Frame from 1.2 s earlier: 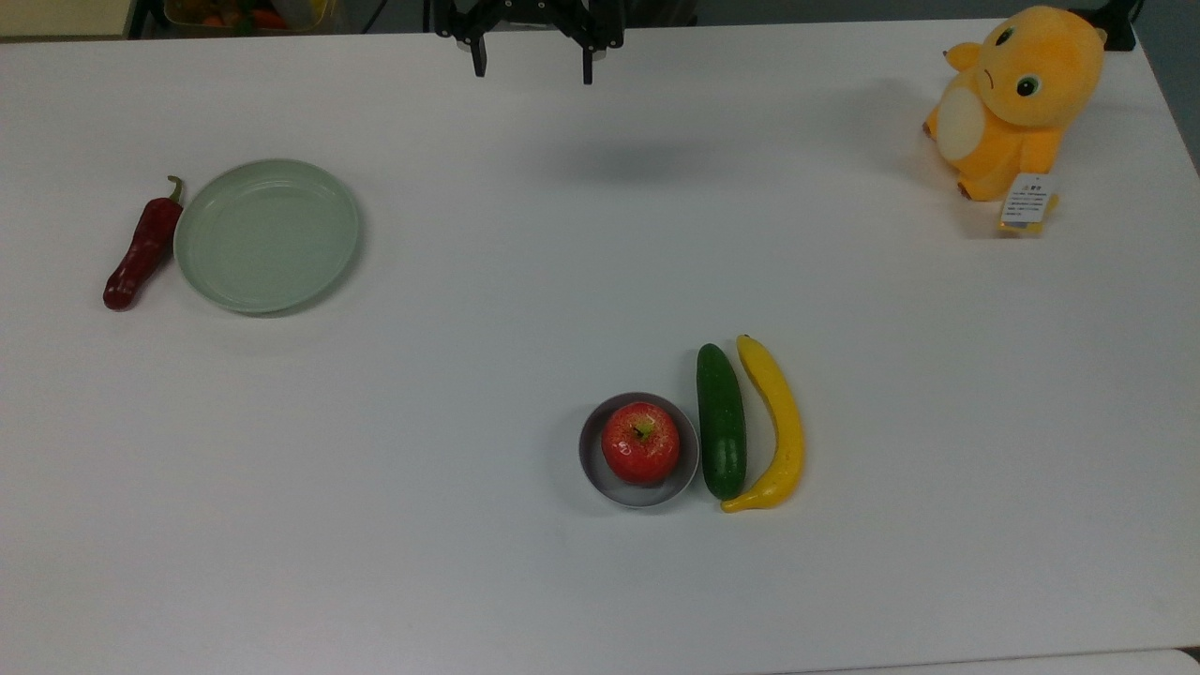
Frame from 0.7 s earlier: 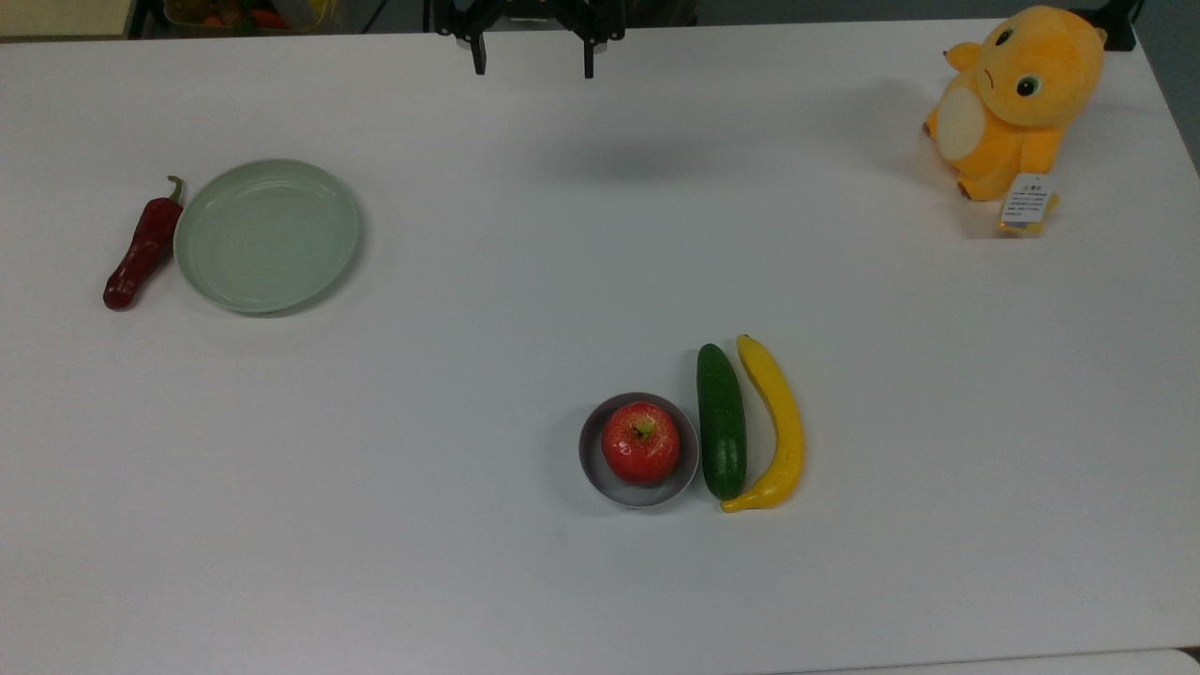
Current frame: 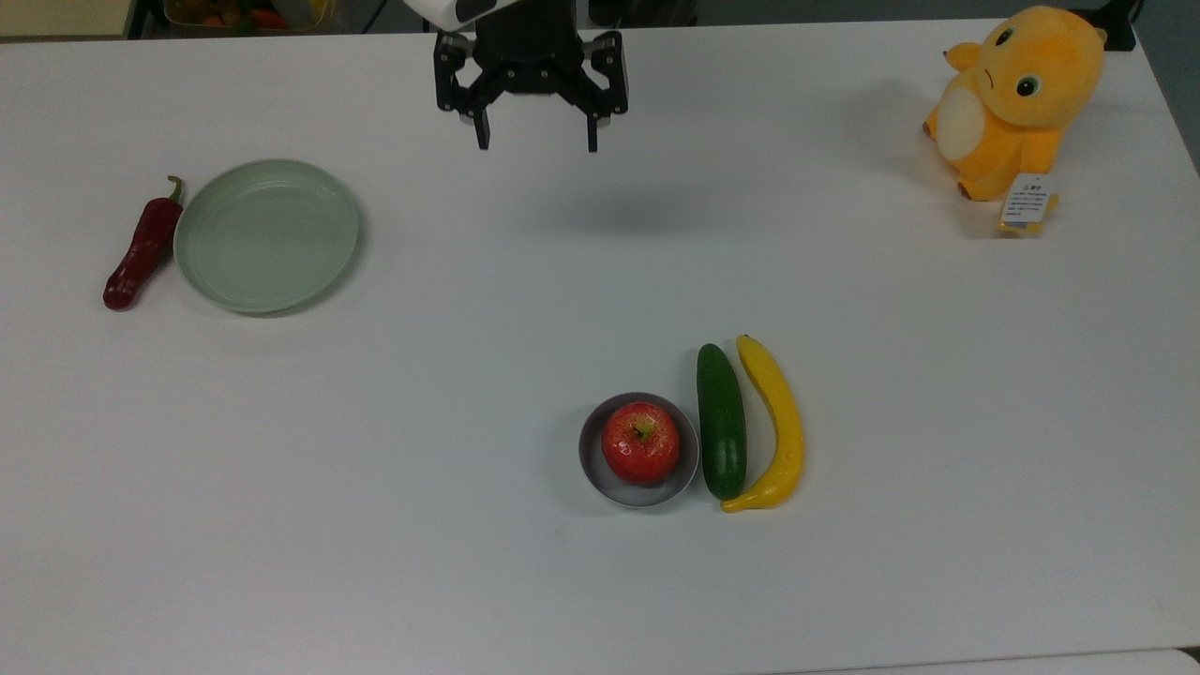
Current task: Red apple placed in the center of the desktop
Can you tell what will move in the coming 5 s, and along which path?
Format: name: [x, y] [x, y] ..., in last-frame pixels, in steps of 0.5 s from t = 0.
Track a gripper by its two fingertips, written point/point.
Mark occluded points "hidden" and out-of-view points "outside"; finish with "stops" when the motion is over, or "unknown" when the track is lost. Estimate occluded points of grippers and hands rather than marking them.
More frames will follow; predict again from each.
red apple: [641, 443] [641, 443] [641, 443] [641, 443] [641, 443] [641, 443] [641, 443] [641, 443] [642, 444] [643, 446] [625, 388]
gripper: [489, 146]/[589, 148] [518, 245]/[616, 244] [586, 301]/[685, 295] [598, 347]/[695, 340] [597, 400]/[690, 394] [591, 421]/[681, 417] [591, 428]/[680, 423] [602, 440]/[685, 434] [612, 446]/[677, 441] [609, 445]/[678, 441] [589, 390]/[664, 387]

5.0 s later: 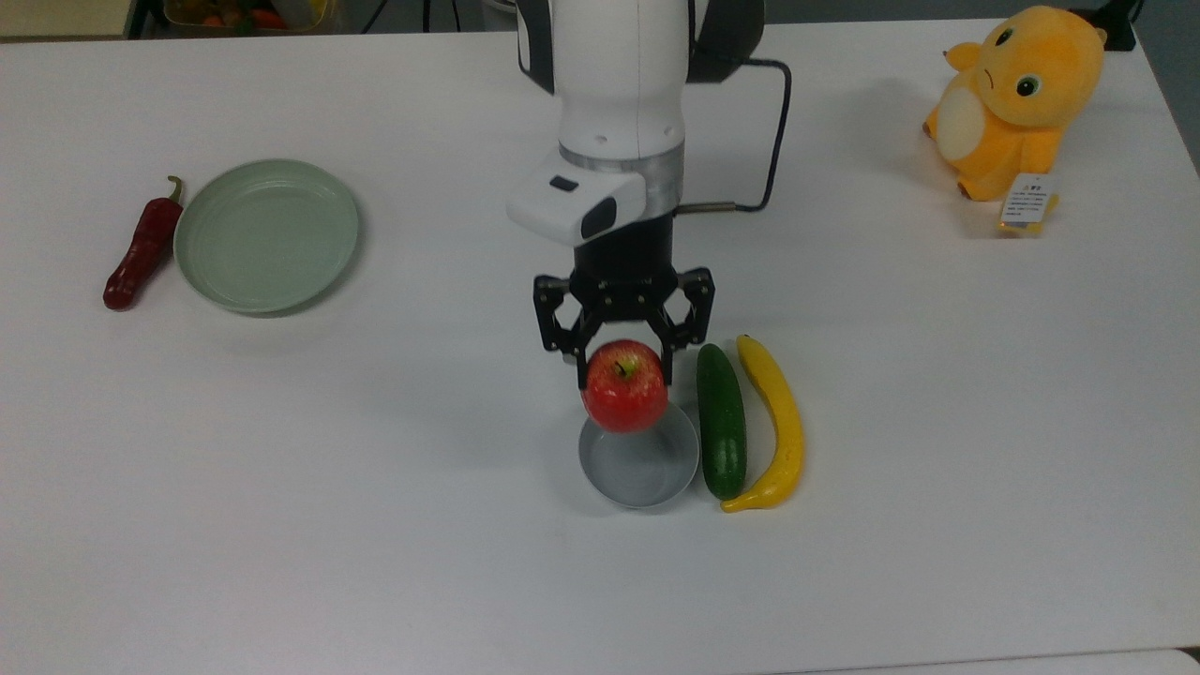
red apple: [624, 386] [544, 277] [503, 258] [494, 279] [496, 293] stops
gripper: [588, 386]/[662, 383] [513, 279]/[582, 275] [470, 257]/[534, 251] [463, 279]/[525, 271] [468, 296]/[528, 288] [470, 306]/[529, 298] [458, 304]/[540, 293] [449, 294]/[536, 289] [437, 216]/[532, 225] [486, 99]/[585, 106] [487, 101]/[583, 111]

